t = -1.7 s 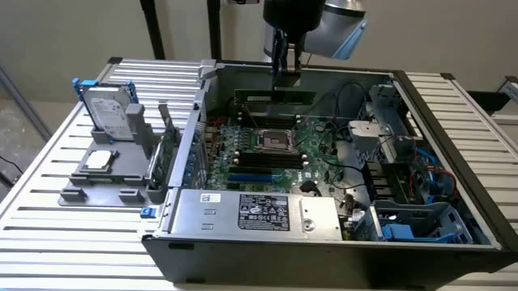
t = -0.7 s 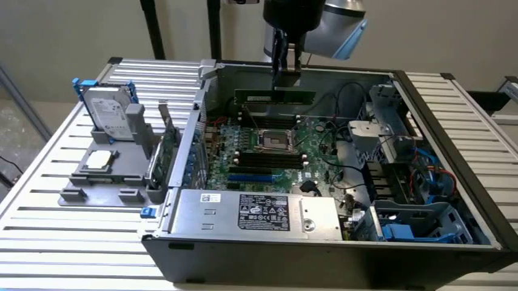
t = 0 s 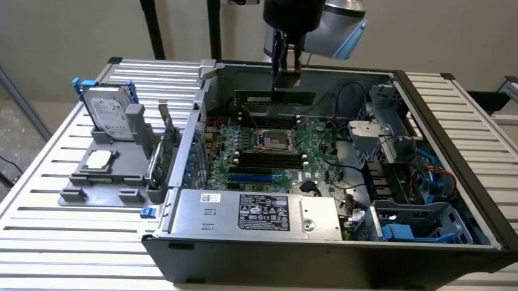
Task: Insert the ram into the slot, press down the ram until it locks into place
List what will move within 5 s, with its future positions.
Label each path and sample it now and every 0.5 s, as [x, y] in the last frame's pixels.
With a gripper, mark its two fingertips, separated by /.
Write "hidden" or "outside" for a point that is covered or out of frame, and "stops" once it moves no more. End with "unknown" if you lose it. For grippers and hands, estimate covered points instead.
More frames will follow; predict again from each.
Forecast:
green RAM stick: [274, 98] [275, 100] [275, 103] [276, 107] [276, 111] [277, 114] [277, 118] [276, 121] [276, 125] [276, 129] [275, 131]
gripper: [277, 97]/[277, 99] [276, 100]/[276, 102] [277, 103]/[277, 104] [278, 106]/[278, 108] [279, 110]/[279, 112] [279, 114]/[279, 116] [279, 118]/[279, 119] [278, 122]/[278, 123] [278, 126]/[278, 127] [277, 129]/[277, 131] [277, 133]/[277, 134]

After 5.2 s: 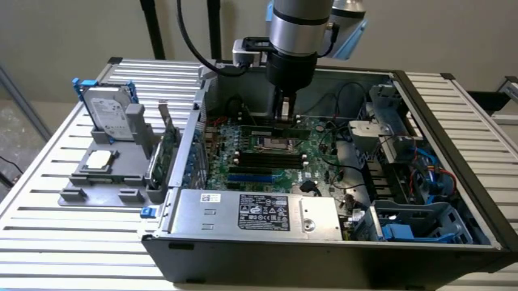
green RAM stick: [275, 133] [275, 136] [275, 140] [274, 144] [273, 147] [273, 149] [273, 152] [272, 154] stops
gripper: [277, 134]/[277, 135] [276, 138]/[276, 139] [276, 141]/[276, 142] [276, 144]/[276, 146] [275, 147]/[275, 149] [275, 150]/[275, 151] [275, 152]/[275, 153] [274, 154]/[274, 155] stops

